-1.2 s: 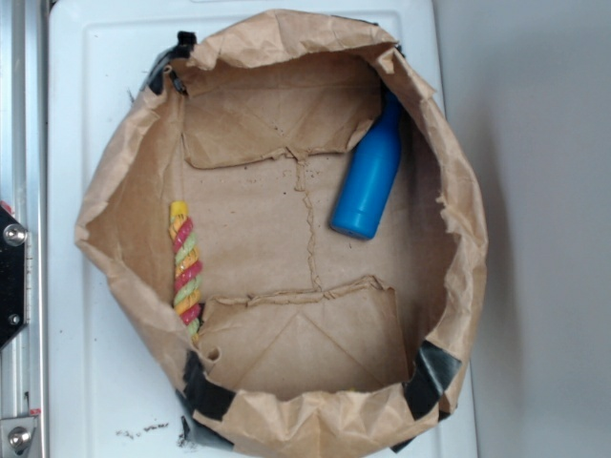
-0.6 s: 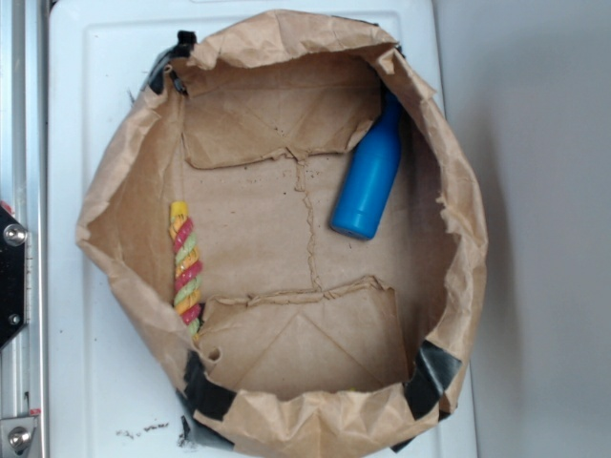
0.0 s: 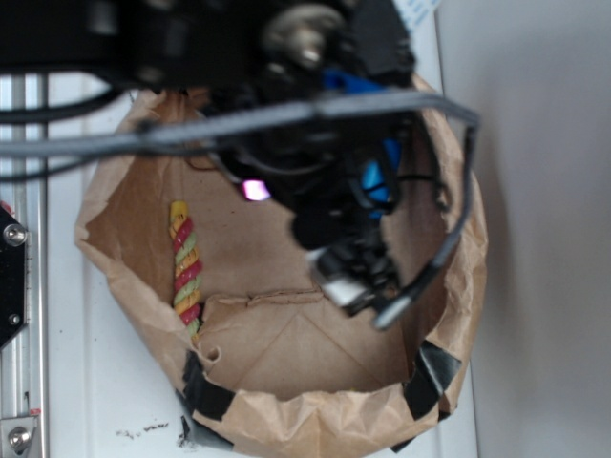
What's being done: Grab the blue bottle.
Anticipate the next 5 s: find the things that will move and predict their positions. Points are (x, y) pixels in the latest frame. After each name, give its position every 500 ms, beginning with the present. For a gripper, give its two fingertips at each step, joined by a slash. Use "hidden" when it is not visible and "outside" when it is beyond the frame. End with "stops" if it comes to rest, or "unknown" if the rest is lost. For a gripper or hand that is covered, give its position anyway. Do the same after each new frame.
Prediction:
black robot gripper: (258, 193)/(320, 269) (351, 174)/(417, 214) (320, 162)/(382, 206) (290, 150)/(348, 197) (297, 147)/(354, 192) (311, 146)/(366, 189) (310, 147)/(365, 190) (308, 157)/(363, 203) (315, 165)/(370, 212) (330, 172)/(387, 213) (330, 207)/(383, 242)

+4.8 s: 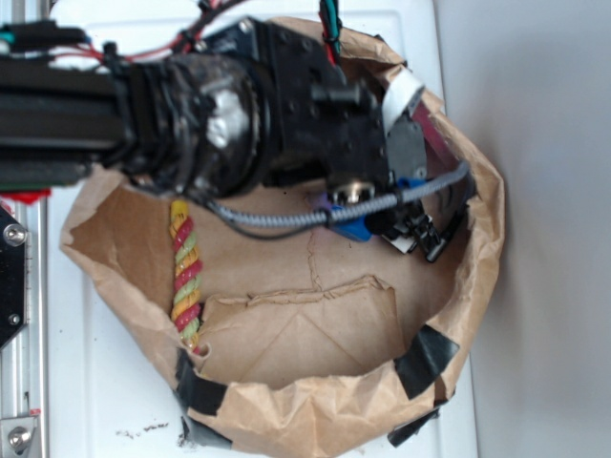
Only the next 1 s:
blue bottle: (368, 177) hidden (331, 201)
black robot gripper: (330, 198)/(388, 239) (323, 217)/(371, 251) (285, 217)/(330, 271)

